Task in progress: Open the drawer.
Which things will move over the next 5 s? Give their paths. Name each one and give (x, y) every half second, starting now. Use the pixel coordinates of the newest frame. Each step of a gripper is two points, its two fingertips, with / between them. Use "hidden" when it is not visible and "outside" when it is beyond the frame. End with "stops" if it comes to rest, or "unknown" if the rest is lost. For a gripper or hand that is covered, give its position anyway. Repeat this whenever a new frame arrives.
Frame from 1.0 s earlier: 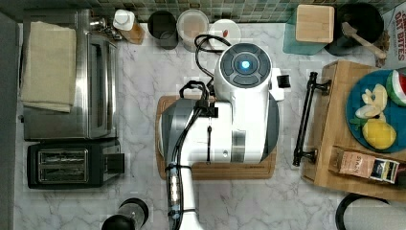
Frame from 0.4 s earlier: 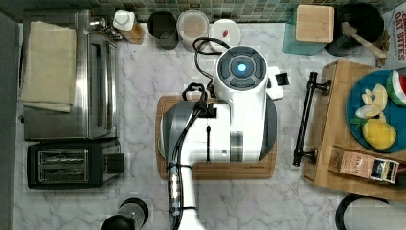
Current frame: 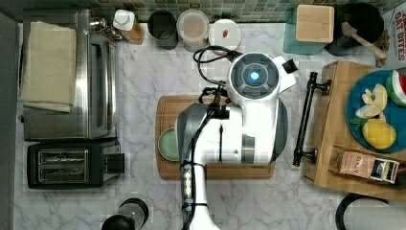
wooden drawer with black handle: (353, 130) (353, 130) (353, 130) (353, 130) (353, 130) (353, 130) (353, 130) (351, 129) (347, 128) (325, 124) (306, 119)
gripper: (265, 103)/(234, 93) (294, 102)/(263, 94) (323, 119)/(294, 110) (324, 120)/(297, 111) (318, 114)/(290, 109) (317, 111)/(290, 106) (316, 112)/(289, 106) (314, 111)/(288, 104) (307, 110)/(282, 103) (286, 105)/(263, 94) (259, 99)/(236, 89)

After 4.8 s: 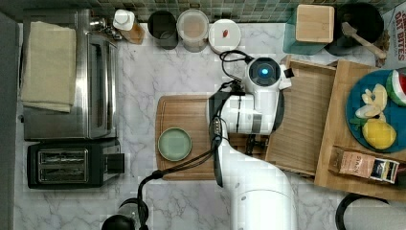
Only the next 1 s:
wooden drawer with black handle: (308, 120) (301, 118) (295, 117)
gripper: (269, 101)/(246, 90) (250, 97)/(227, 87) (251, 97)/(231, 84)

